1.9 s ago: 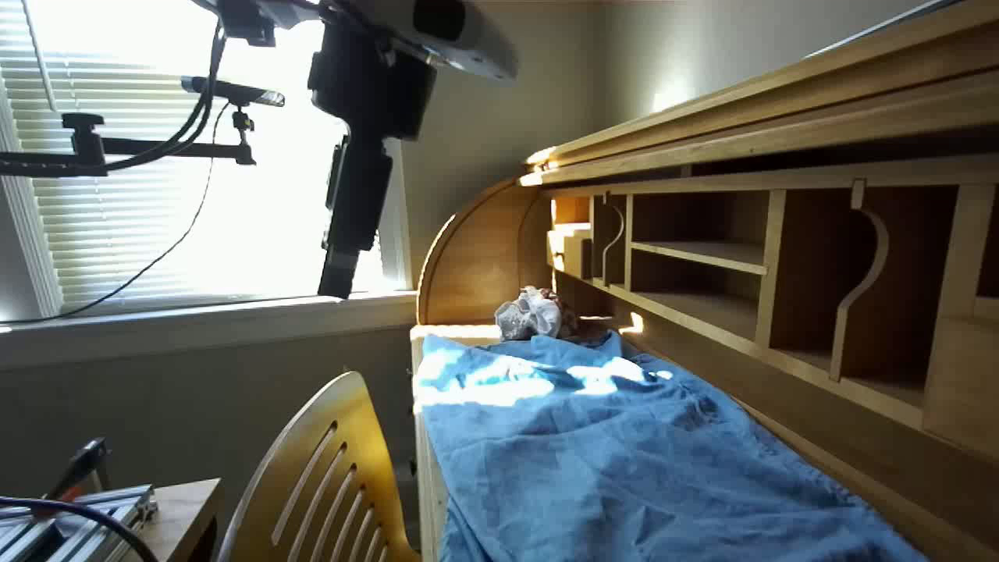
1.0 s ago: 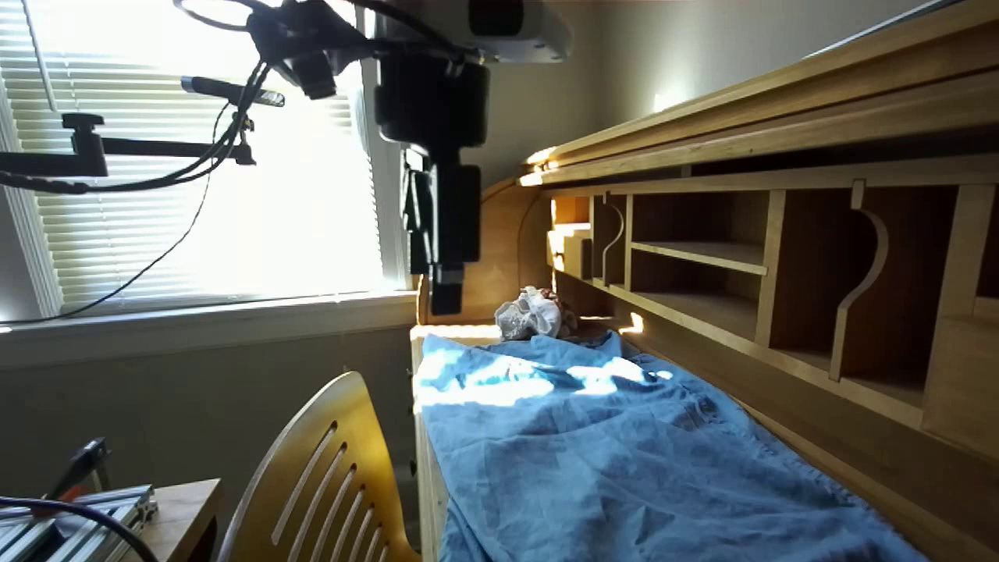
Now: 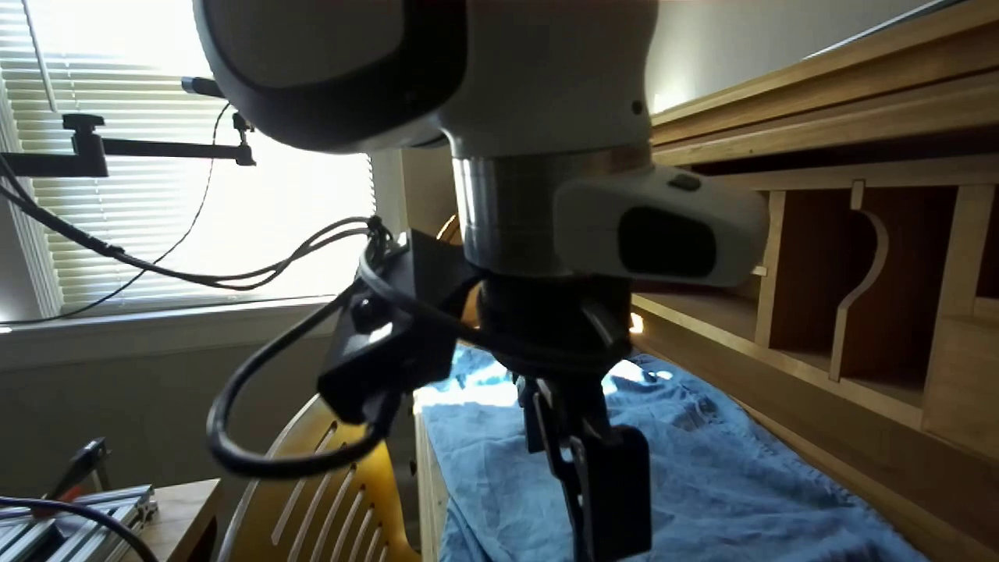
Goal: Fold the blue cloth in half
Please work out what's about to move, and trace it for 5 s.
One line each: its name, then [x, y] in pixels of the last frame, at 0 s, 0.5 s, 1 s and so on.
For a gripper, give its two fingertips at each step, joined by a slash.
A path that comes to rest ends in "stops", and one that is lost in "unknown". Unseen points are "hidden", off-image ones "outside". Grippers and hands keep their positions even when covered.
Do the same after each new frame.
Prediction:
blue cloth: [624, 459] [624, 459] [624, 459] [624, 459] [624, 459] [624, 459] [624, 459] [624, 459] [616, 453] [591, 436] [572, 416]
gripper: outside/[544, 455] outside/[554, 495] outside/[564, 510] outside/[603, 545] outside outside outside outside [698, 527]/[697, 525] [636, 363]/[635, 362] [558, 329]/[557, 329]

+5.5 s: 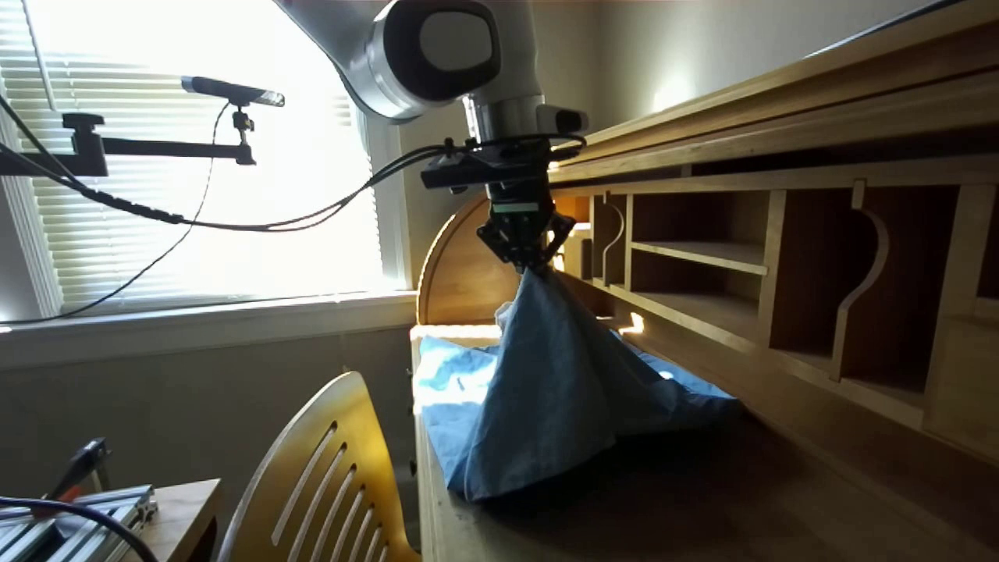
blue cloth: [554, 397] [553, 386] [553, 378] [549, 379] [548, 381] [545, 381] stops
gripper: [537, 292]/[536, 292] [531, 268]/[530, 268] [521, 273]/[521, 273] [511, 288]/[510, 288] [503, 304]/[503, 304] [492, 321]/[491, 321] [478, 339]/[477, 339] [473, 347]/[468, 347] [509, 340]/[481, 341] [508, 322]/[457, 320] [497, 281]/[439, 282]

